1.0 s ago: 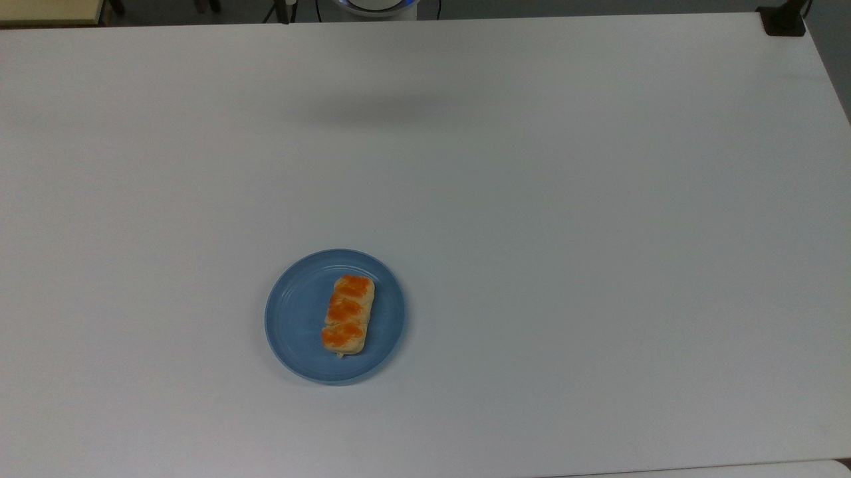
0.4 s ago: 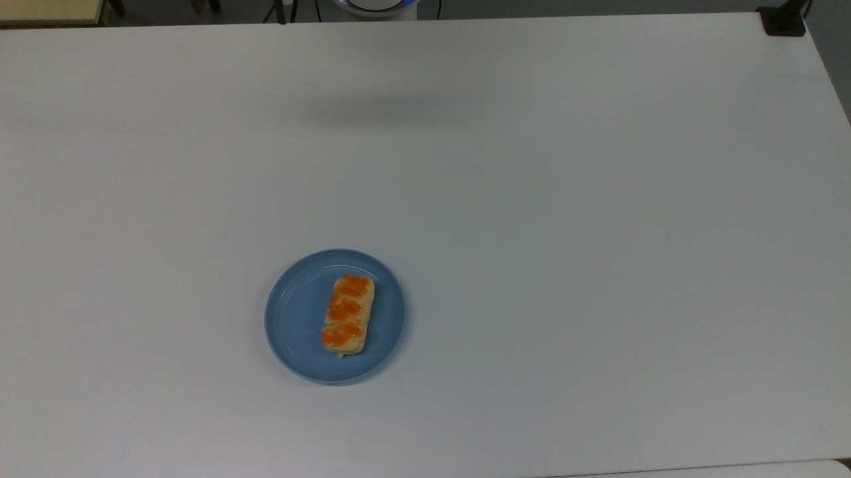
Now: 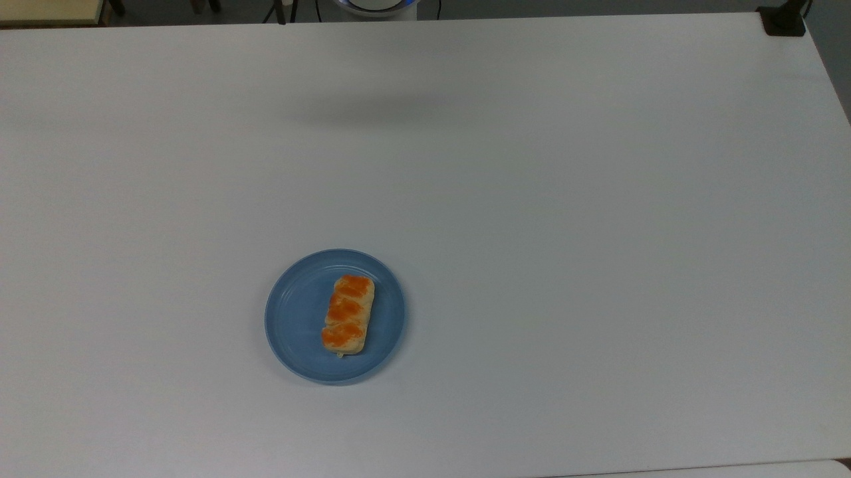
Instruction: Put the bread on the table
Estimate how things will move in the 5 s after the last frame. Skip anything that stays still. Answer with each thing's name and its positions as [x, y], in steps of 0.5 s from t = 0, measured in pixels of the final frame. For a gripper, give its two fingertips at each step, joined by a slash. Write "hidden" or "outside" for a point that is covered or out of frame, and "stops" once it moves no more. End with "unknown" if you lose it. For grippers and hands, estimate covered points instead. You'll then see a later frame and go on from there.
golden bread loaf: [348, 315] [348, 315] [348, 315] [348, 315] [348, 315] [348, 315] [349, 315] [348, 317] [344, 321] [364, 284] [472, 250]
gripper: [204, 13]/[280, 22] [202, 16]/[280, 19] [201, 16]/[280, 18] [201, 30]/[277, 32] [208, 131]/[279, 141] [260, 235]/[321, 255] [293, 267]/[349, 288] [324, 288]/[371, 304] [341, 300]/[352, 304] [356, 267]/[361, 269] [480, 228]/[486, 229]

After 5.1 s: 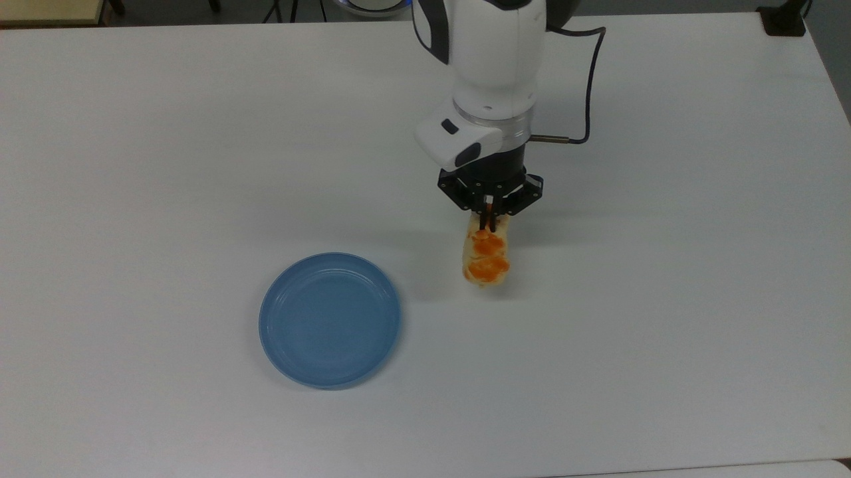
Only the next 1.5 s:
golden bread loaf: [487, 246] [513, 247] stops
gripper: [486, 226]/[492, 227] [512, 228]/[517, 228] [493, 229]/[514, 231] [424, 174]/[485, 188]

